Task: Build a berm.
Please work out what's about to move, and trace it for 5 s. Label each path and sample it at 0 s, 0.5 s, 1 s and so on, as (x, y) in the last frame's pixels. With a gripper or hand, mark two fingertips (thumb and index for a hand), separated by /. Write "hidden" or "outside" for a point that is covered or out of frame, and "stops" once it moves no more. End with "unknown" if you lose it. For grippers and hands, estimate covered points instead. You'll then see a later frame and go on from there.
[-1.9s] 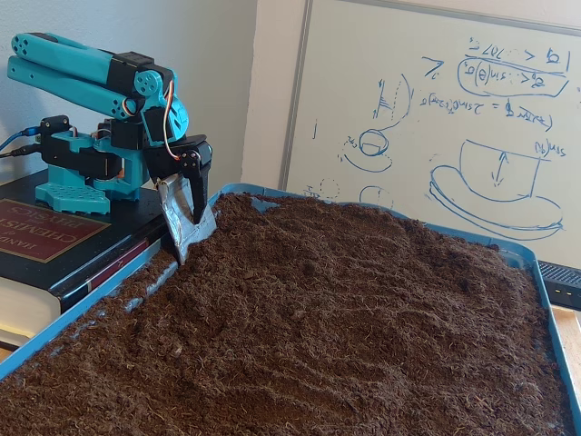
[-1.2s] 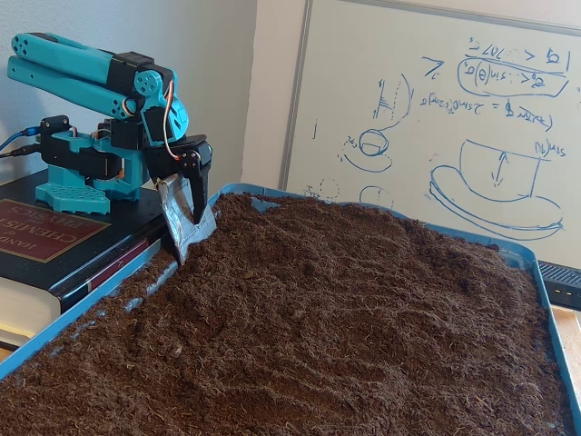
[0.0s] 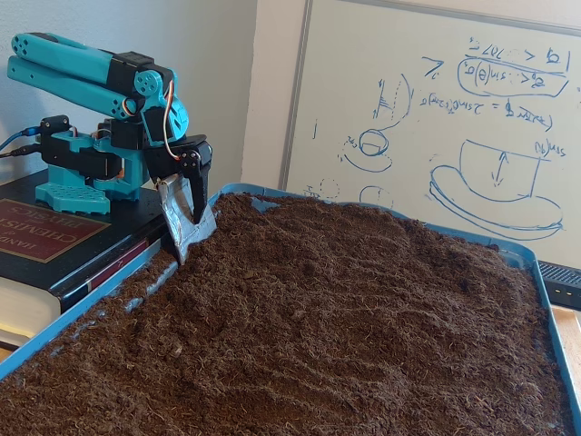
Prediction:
silver scoop blade: (187, 218) (187, 218) (188, 214) (207, 221) (226, 228) (238, 233) (245, 237) (252, 240) (276, 229) (313, 207) (303, 204)
black robot gripper: (197, 223)/(184, 223) (197, 223)/(184, 223) (198, 220)/(185, 220) (219, 229)/(205, 227) (240, 238)/(225, 233) (253, 244)/(237, 239) (259, 248)/(244, 243) (266, 252)/(251, 247) (290, 239)/(275, 236) (325, 216)/(312, 214) (314, 210)/(302, 209)

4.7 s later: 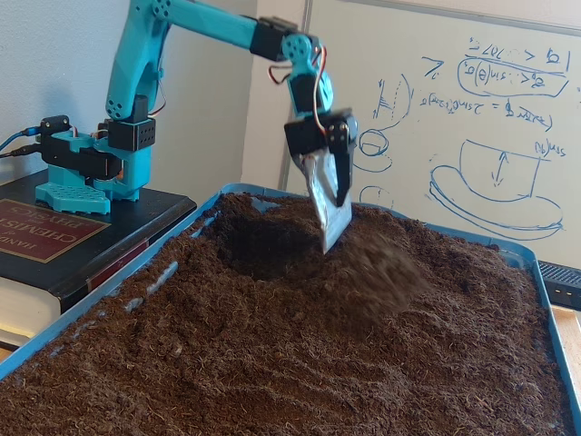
silver scoop blade: (328, 199) (287, 207) (246, 215) (247, 221) (262, 225) (293, 213) (298, 197) (250, 204) (188, 239) (193, 255) (214, 260)
black robot gripper: (340, 206)/(327, 205) (297, 213)/(286, 211) (255, 219)/(244, 218) (258, 228)/(246, 225) (275, 234)/(261, 231) (309, 221)/(294, 219) (312, 204)/(299, 203) (260, 209)/(248, 209) (197, 248)/(185, 246) (203, 268)/(190, 263) (226, 275)/(212, 269)

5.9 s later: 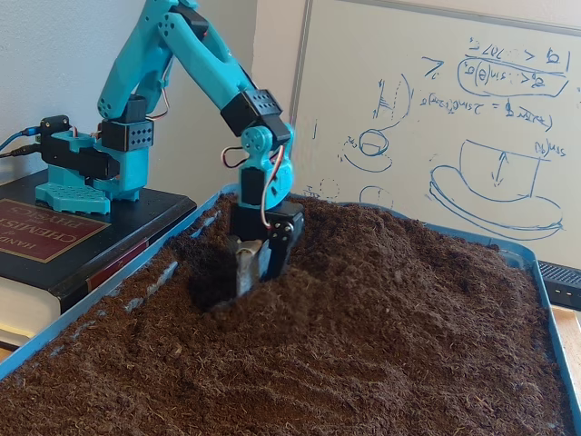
silver scoop blade: (251, 271) (325, 243) (328, 204) (303, 205) (290, 238) (288, 251) (324, 227) (351, 176) (402, 139) (463, 192) (461, 266)
black robot gripper: (267, 287)/(251, 280) (341, 256)/(327, 252) (343, 214)/(332, 211) (317, 214)/(305, 211) (304, 246)/(291, 243) (303, 258)/(288, 255) (341, 233)/(327, 232) (366, 180)/(353, 181) (416, 139)/(405, 144) (478, 192)/(468, 198) (479, 266)/(466, 271)
human hand: outside outside outside outside outside outside outside outside outside (579, 365)/(524, 317) (539, 362)/(480, 291)

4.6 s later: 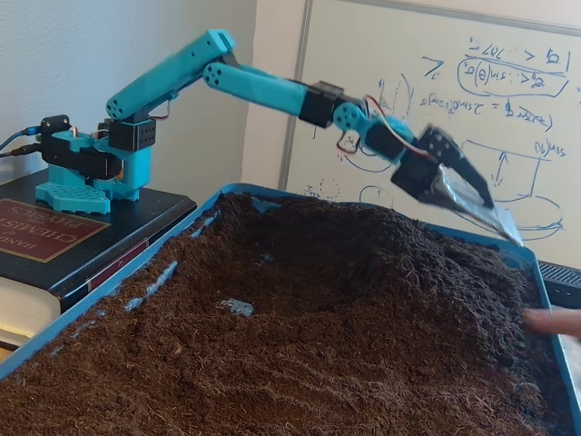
silver scoop blade: (476, 207) (457, 280) (444, 324) (429, 316) (377, 285) (331, 254) (272, 195) (230, 209) (234, 227) (248, 242) (253, 246)
black robot gripper: (491, 207)/(480, 213) (476, 280)/(462, 285) (463, 323)/(448, 327) (445, 316)/(432, 320) (392, 290)/(378, 291) (345, 262)/(333, 261) (283, 202)/(271, 200) (240, 220)/(228, 216) (246, 238)/(232, 233) (263, 252)/(247, 247) (269, 256)/(252, 251)
human hand: (579, 365)/(524, 317) (529, 361)/(469, 285) (474, 334)/(410, 256) (387, 275)/(332, 235) (253, 243)/(231, 228) (354, 255)/(298, 226) (455, 271)/(403, 245) (293, 298)/(260, 269) outside outside outside

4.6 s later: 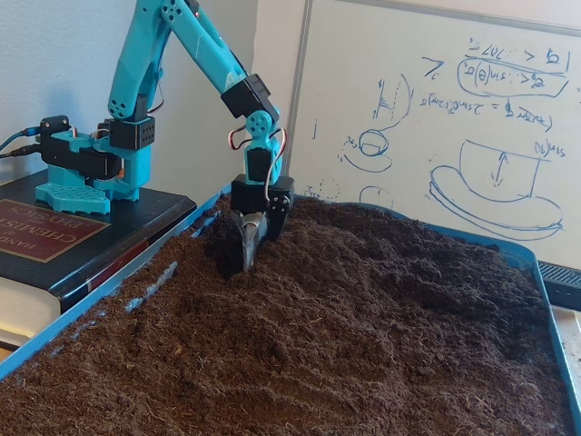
silver scoop blade: (251, 244) (254, 246) (258, 247) (262, 244) (306, 226) (370, 198) (433, 188) (449, 278) (429, 281) (369, 263) (371, 245)
black robot gripper: (266, 254)/(250, 250) (270, 256)/(253, 252) (274, 257)/(257, 253) (279, 254)/(262, 250) (322, 233)/(307, 231) (384, 202)/(372, 203) (448, 188)/(436, 193) (463, 278)/(450, 282) (444, 282)/(431, 285) (381, 268)/(369, 268) (383, 249)/(371, 250)

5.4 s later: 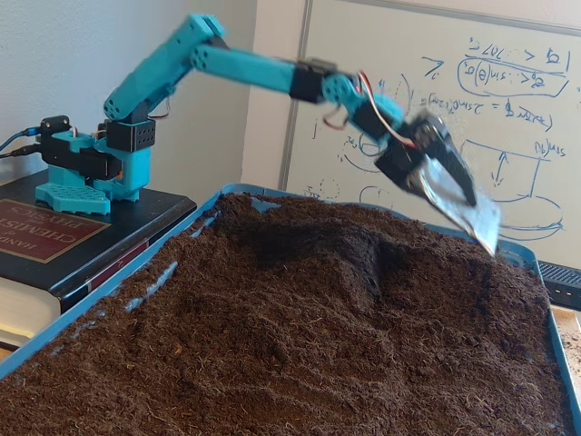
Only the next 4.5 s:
silver scoop blade: (458, 203) (430, 330) (415, 327) (355, 290) (386, 266) (441, 298) (406, 363) (372, 337) (322, 299) (405, 233)
black robot gripper: (474, 204)/(461, 209) (447, 331)/(432, 333) (430, 329)/(416, 332) (369, 299)/(356, 297) (400, 271)/(387, 272) (459, 300)/(444, 303) (425, 365)/(409, 367) (387, 342)/(374, 341) (333, 305)/(322, 304) (418, 235)/(406, 237)

